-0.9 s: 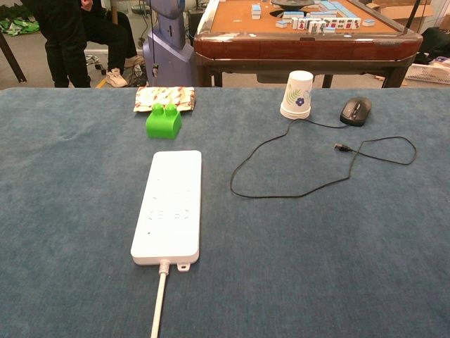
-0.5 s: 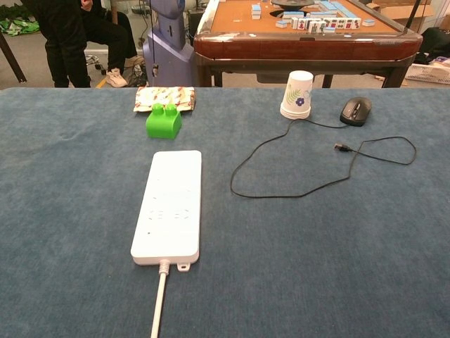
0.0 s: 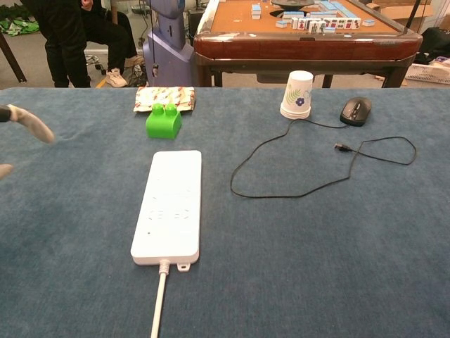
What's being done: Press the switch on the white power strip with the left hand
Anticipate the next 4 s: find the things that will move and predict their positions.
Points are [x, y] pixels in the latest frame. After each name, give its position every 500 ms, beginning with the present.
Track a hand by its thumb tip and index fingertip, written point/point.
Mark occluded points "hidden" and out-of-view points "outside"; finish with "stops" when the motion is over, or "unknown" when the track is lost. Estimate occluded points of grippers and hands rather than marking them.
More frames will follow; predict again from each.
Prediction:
white and black robot hand: [11, 168]/[51, 139] [84, 193]/[125, 184] [131, 211]/[171, 214] [130, 218]/[167, 222] [129, 223]/[166, 227] [131, 226]/[168, 230] [133, 229]/[169, 233] [123, 199]/[165, 199] [29, 145]/[74, 132]

